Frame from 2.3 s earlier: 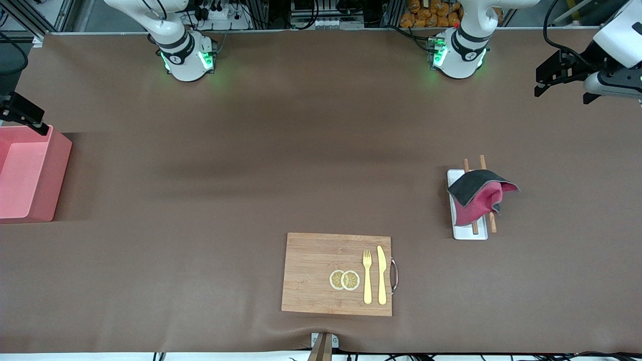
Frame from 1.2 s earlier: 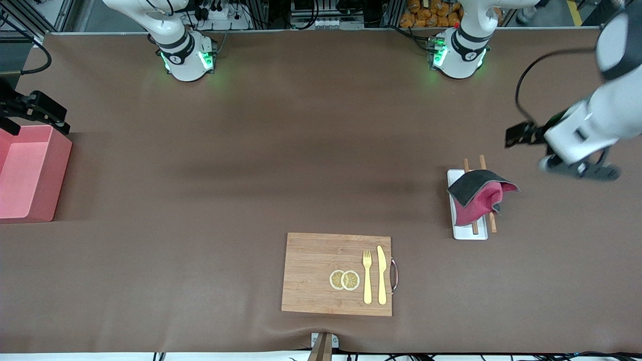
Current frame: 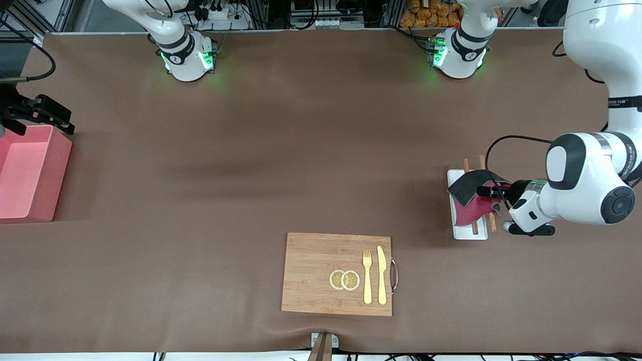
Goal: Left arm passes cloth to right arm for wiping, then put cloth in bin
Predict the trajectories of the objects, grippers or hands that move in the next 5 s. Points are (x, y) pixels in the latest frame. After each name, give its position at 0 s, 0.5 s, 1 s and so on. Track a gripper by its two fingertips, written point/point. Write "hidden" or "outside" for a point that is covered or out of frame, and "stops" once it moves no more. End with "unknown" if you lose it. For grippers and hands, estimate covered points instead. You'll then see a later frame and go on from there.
pink and grey cloth: (480, 195) (478, 195) (477, 197) (442, 185) (380, 167) (317, 149) (308, 147) (283, 142) (279, 142) (273, 145) (240, 161)
robot's left gripper: (480, 191)/(503, 192) (485, 191)/(492, 191) (498, 194)/(499, 194) (438, 170)/(439, 170) (346, 138)/(347, 138) (315, 133)/(316, 133) (306, 133)/(307, 133) (280, 126)/(281, 126) (267, 126)/(268, 126) (270, 135)/(281, 135) (331, 164)/(362, 163)
robot's right gripper: (28, 133)/(72, 132) (28, 133)/(73, 132) (28, 133)/(73, 132) (31, 130)/(75, 129) (75, 110)/(107, 122) (146, 101)/(163, 131) (217, 114)/(230, 147) (262, 116)/(274, 148) (281, 118)/(287, 133) (271, 132)/(272, 134) (237, 164)/(238, 164)

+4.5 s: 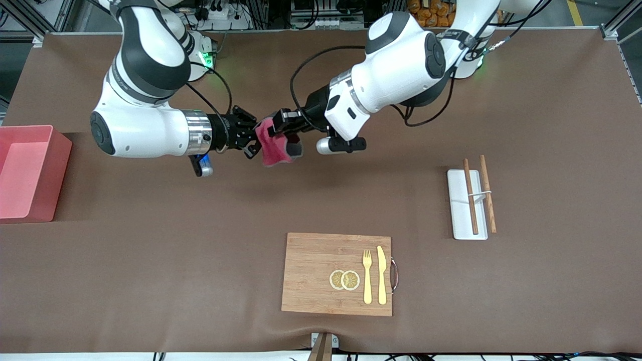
pink and grey cloth: (276, 143) (243, 159) (210, 175) (150, 180) (118, 181) (191, 181) (224, 181) (114, 176) (34, 155) (10, 160) (19, 175)
robot's left gripper: (269, 133)/(278, 133) (322, 161)/(352, 160) (407, 176)/(440, 170) (474, 163)/(512, 160) (507, 136)/(550, 135) (541, 119)/(585, 121) (540, 112)/(584, 114) (541, 113)/(585, 115) (542, 118)/(585, 118) stops
robot's right gripper: (274, 131)/(275, 132) (237, 161)/(238, 161) (212, 178)/(213, 178) (107, 185)/(108, 185) (112, 184)/(113, 184) (201, 191)/(202, 191) (233, 192)/(234, 193) (114, 187)/(115, 187) outside outside outside/(8, 171)

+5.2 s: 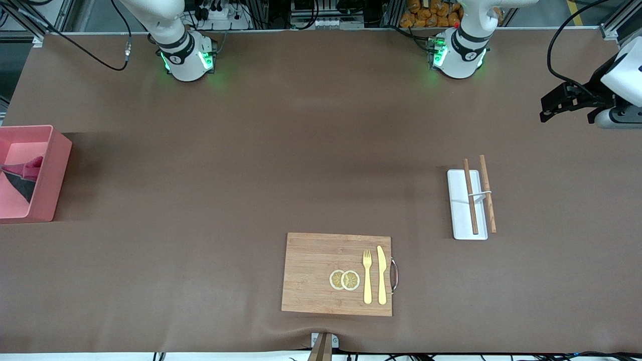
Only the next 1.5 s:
robot's right gripper: outside outside/(24, 166) (29, 166)/(63, 164) (39, 136)/(76, 140)

